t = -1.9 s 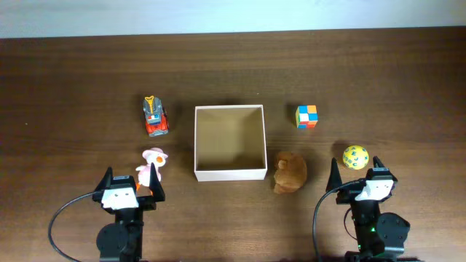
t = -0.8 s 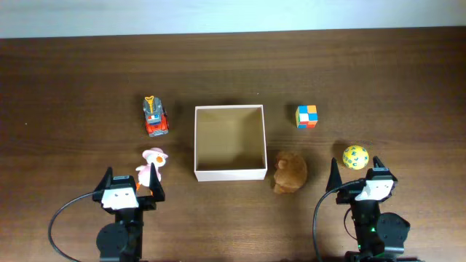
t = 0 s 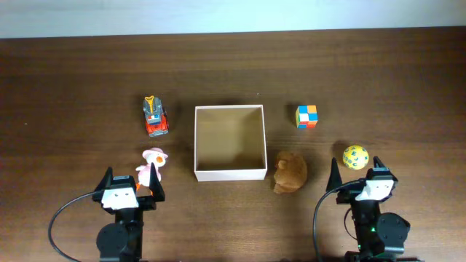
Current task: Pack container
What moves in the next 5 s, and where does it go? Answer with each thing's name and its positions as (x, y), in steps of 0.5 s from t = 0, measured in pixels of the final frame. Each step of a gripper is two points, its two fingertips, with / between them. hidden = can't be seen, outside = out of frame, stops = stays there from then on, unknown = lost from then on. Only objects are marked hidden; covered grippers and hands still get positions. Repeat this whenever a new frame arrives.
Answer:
robot's right gripper: (335, 159)/(374, 158) (356, 146)/(399, 151) (365, 86)/(411, 91) (339, 63)/(377, 63) (305, 81)/(340, 76) (302, 98)/(335, 93) (293, 107)/(325, 104) (292, 110)/(323, 108) (291, 116)/(321, 115) (294, 116)/(319, 115) (295, 101)/(319, 100)

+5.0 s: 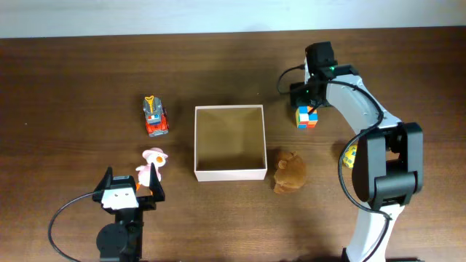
robot's right gripper: (295, 101)/(319, 100) (295, 107)/(319, 106) (294, 115)/(318, 114) (296, 115)/(317, 114) (298, 116)/(315, 115) (298, 102)/(316, 101) (296, 103)/(321, 102) (297, 112)/(321, 111) (297, 115)/(319, 114) (297, 119)/(319, 117) (298, 120)/(317, 119)

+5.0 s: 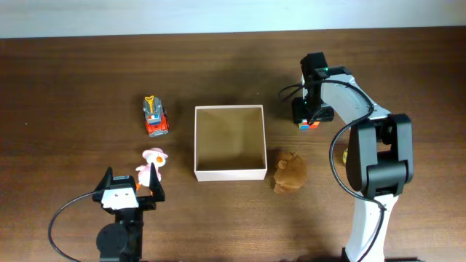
multicolored puzzle cube: (309, 117) (309, 119) (311, 108) (294, 98) (276, 89) (259, 106) (249, 115) (246, 116) (244, 128) (242, 141) (242, 141)
robot's right gripper: (298, 120)/(317, 119) (300, 121)/(316, 120) (301, 110)/(318, 109) (295, 87)/(312, 86) (265, 91)/(281, 89) (242, 112)/(258, 108) (238, 113)/(255, 109) (236, 119)/(252, 116) (237, 125)/(253, 121) (235, 125)/(256, 121) (234, 131)/(246, 126)

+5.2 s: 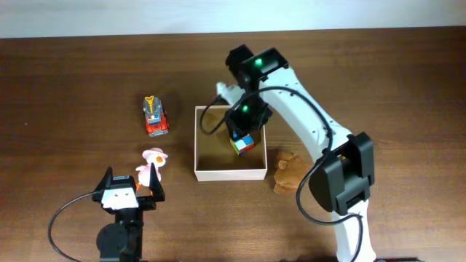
multicolored puzzle cube: (242, 141) (242, 141) (242, 141) (243, 141) (244, 141) (250, 137) (256, 130) (260, 125) stops
white open cardboard box: (230, 143) (230, 143) (230, 143) (230, 143) (230, 143) (231, 142) (235, 140) (240, 138) stops
robot's right gripper: (232, 140)/(243, 132) (220, 142)/(226, 135) (221, 143)/(224, 139) (227, 157)/(230, 154) (231, 153)/(234, 149) (235, 143)/(238, 139) (242, 134)/(246, 130) (239, 120)/(244, 116) (233, 117)/(235, 115) (233, 119)/(233, 119) (239, 127)/(239, 127)

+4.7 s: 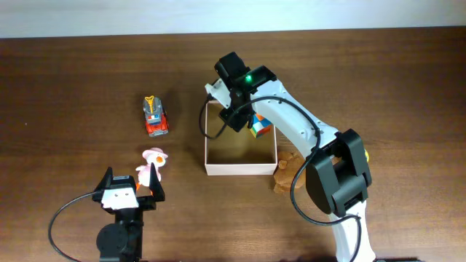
robot's right gripper: (234, 120)/(234, 120) (239, 127)/(239, 127) (239, 130)/(239, 130) (247, 128)/(247, 128) (253, 122)/(253, 122) (241, 95)/(241, 95) (246, 85)/(269, 65) (301, 91)/(302, 91) (294, 106)/(294, 106) (281, 101)/(295, 102) (278, 101)/(291, 102)

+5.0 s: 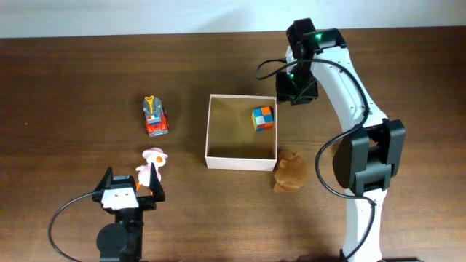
robot's right gripper: (278, 101)/(291, 102) (277, 100)/(289, 101) (270, 103)/(278, 103) (273, 106)/(279, 106) (273, 105)/(279, 105) (275, 104)/(276, 104) (270, 103)/(282, 103) (270, 103)/(279, 103) (267, 106)/(272, 106) (270, 102)/(270, 102) (270, 99)/(270, 99)

